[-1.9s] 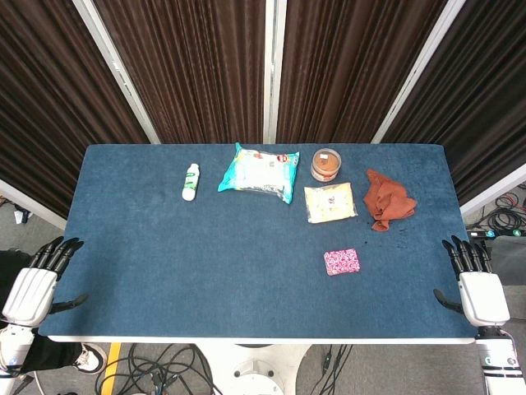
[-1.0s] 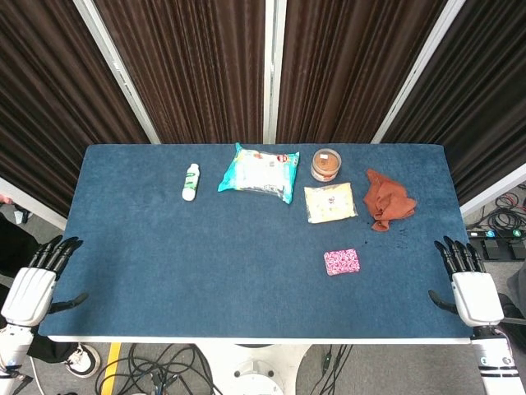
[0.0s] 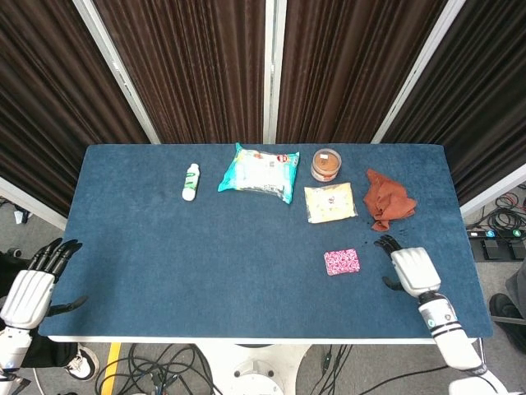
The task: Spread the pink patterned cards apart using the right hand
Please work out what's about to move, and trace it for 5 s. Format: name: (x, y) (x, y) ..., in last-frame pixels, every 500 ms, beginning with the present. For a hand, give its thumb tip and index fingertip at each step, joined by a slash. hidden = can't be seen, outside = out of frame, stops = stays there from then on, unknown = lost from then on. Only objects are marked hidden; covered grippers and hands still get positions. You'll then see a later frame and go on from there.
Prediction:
pink patterned card: (342, 262) (342, 262) (342, 262) (342, 262) (342, 262) (342, 261) (341, 261) (341, 261) (341, 260) (341, 258) (308, 249)
left robot hand: (87, 298)/(81, 244) (84, 297)/(79, 244) (82, 296)/(75, 243) (80, 295)/(73, 242) (78, 295)/(70, 241) (77, 295)/(69, 241) (77, 295)/(70, 241) (77, 295)/(69, 241) (76, 295)/(68, 241) (77, 295)/(69, 241) (74, 293)/(64, 239)
right robot hand: (383, 278)/(375, 243) (355, 276)/(344, 243) (346, 276)/(335, 244) (345, 274)/(336, 244) (343, 275)/(333, 247) (342, 274)/(333, 246) (342, 273)/(334, 247) (343, 273)/(334, 248) (343, 272)/(335, 246) (344, 272)/(335, 244) (312, 262)/(300, 235)

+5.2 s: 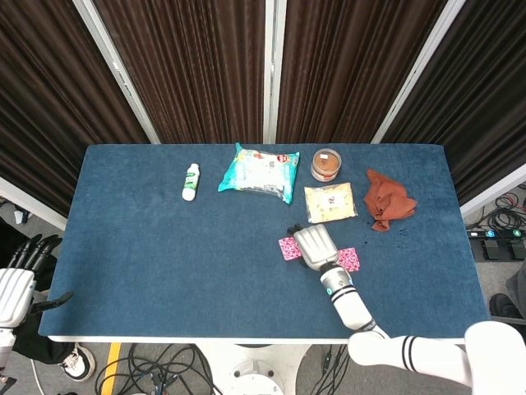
pink patterned card: (342, 261) (342, 261) (342, 261) (342, 261) (342, 261) (342, 261) (342, 261) (341, 261) (338, 262) (317, 273) (316, 289)
right robot hand: (301, 259)/(288, 232) (299, 265)/(285, 239) (306, 266)/(290, 234) (340, 271)/(324, 239) (345, 275)/(333, 245) (342, 274)/(331, 246) (342, 273)/(333, 247) (342, 273)/(332, 246) (339, 273)/(329, 246) (321, 286)/(306, 258) (320, 302)/(303, 275)

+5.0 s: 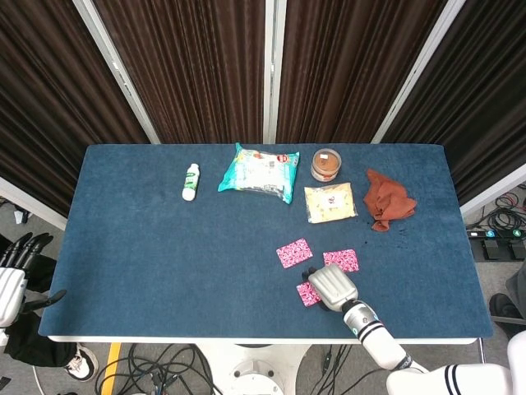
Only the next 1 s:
right robot hand: (321, 303)/(303, 276) (323, 303)/(305, 274) (341, 286)/(325, 253)

